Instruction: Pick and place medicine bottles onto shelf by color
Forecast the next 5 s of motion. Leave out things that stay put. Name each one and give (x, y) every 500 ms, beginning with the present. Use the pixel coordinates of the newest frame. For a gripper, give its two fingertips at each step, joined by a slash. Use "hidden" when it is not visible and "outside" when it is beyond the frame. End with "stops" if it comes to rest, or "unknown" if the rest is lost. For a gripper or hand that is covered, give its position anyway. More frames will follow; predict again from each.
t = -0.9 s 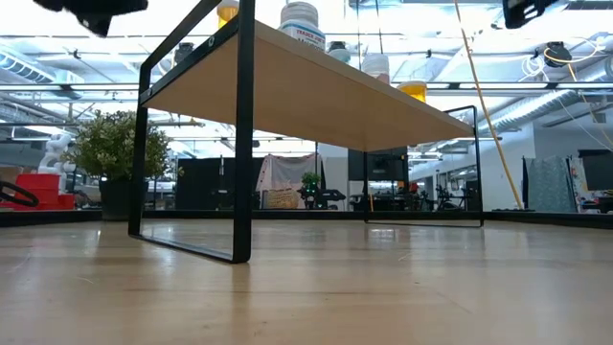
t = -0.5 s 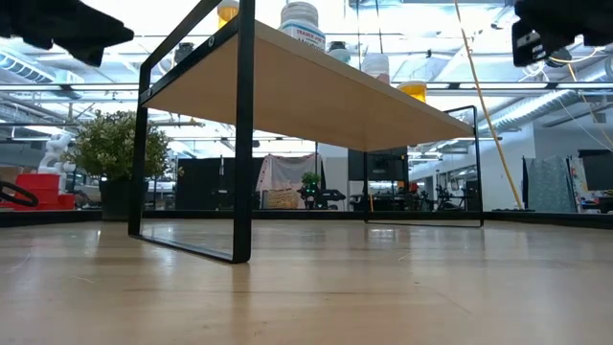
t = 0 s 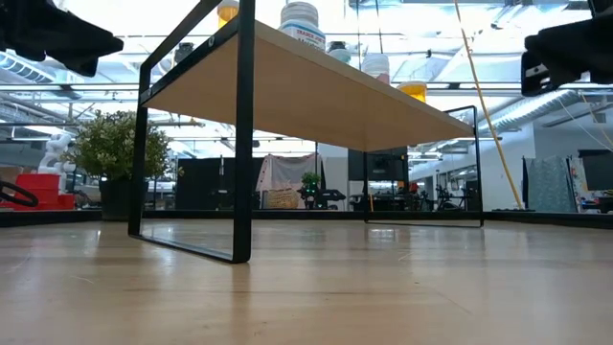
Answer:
robot's left gripper: (123, 44)/(114, 38) (119, 57)/(109, 52) (115, 46)/(105, 40) (115, 38)/(105, 32) (115, 38)/(105, 32) (115, 39)/(105, 33) (114, 46)/(104, 41) (101, 39)/(94, 36) (85, 33)/(84, 33) (115, 53)/(115, 53) (130, 65)/(129, 65)
robot's right gripper: (534, 32)/(525, 37) (559, 29)/(558, 29) (532, 43)/(531, 43) (526, 51)/(526, 51) (509, 58)/(509, 58) (497, 69)/(497, 69) (483, 81)/(483, 81) stops

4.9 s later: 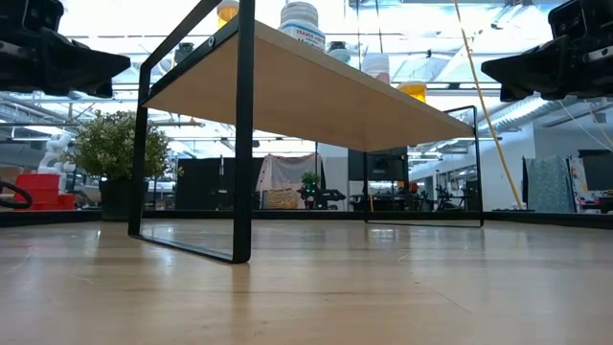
robot's left gripper: (127, 63)/(127, 63) (135, 70)/(135, 69) (142, 80)/(142, 80) (146, 79)/(143, 78) (146, 75)/(143, 74) stops

